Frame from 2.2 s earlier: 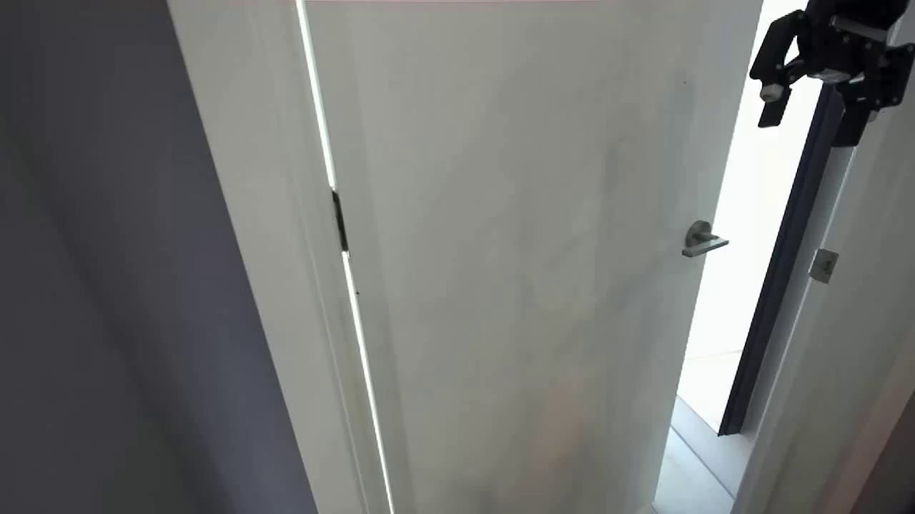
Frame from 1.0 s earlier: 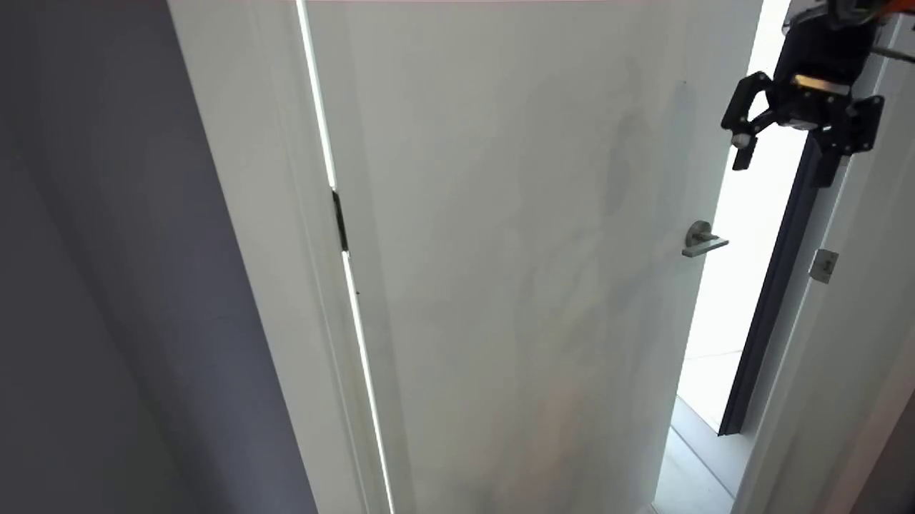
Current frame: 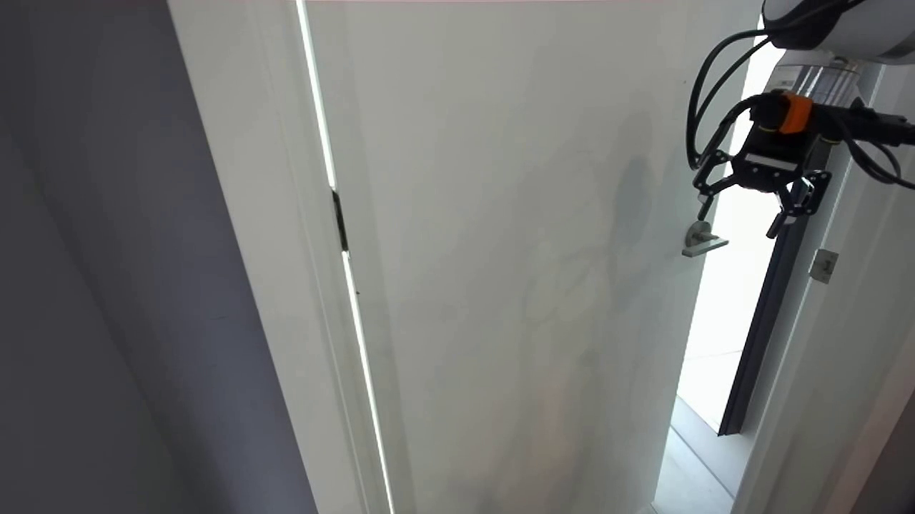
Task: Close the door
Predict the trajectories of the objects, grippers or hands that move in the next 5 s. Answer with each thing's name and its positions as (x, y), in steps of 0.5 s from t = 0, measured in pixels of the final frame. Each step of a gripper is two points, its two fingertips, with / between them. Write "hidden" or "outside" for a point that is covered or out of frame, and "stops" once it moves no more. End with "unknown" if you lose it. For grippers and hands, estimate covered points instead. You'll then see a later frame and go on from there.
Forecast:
white door with metal lever handle: (530, 236) (530, 236) (530, 236) (530, 236) (530, 236) (530, 236) (531, 236) (534, 236) (541, 236) (549, 236) (561, 236)
gripper: (767, 238)/(703, 222) (767, 241)/(705, 224) (752, 251)/(698, 232) (737, 255)/(689, 234) (730, 262)/(686, 239) (723, 269)/(681, 245) (729, 275)/(687, 250) (738, 278)/(696, 254) (756, 284)/(709, 263) (773, 292)/(722, 272) (800, 302)/(744, 283)

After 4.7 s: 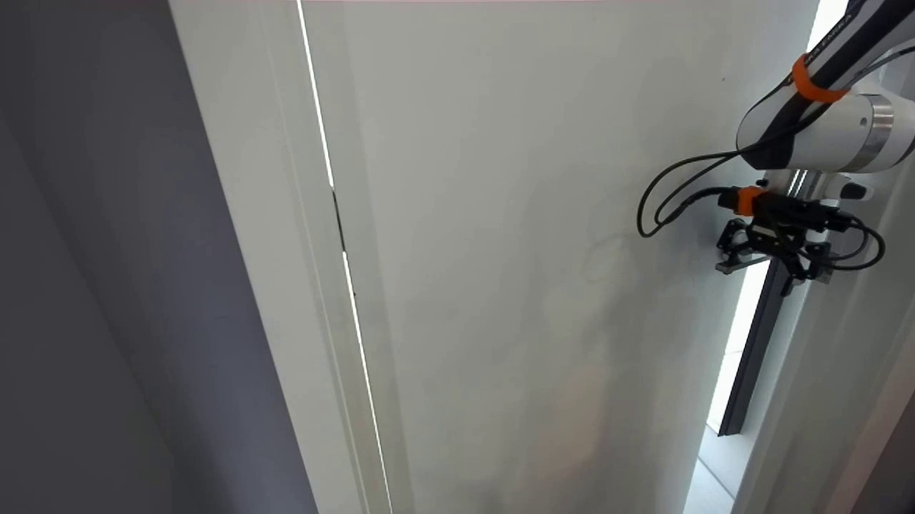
white door with metal lever handle: (552, 236) (566, 236) (582, 236) stops
gripper: (782, 294)/(729, 275) (810, 307)/(751, 289) (847, 325)/(782, 304) (846, 325)/(782, 304) (836, 322)/(772, 299) (824, 321)/(758, 297) (825, 324)/(751, 302) (845, 296)/(768, 275) (879, 250)/(799, 228) (910, 222)/(827, 199) outside/(854, 186)

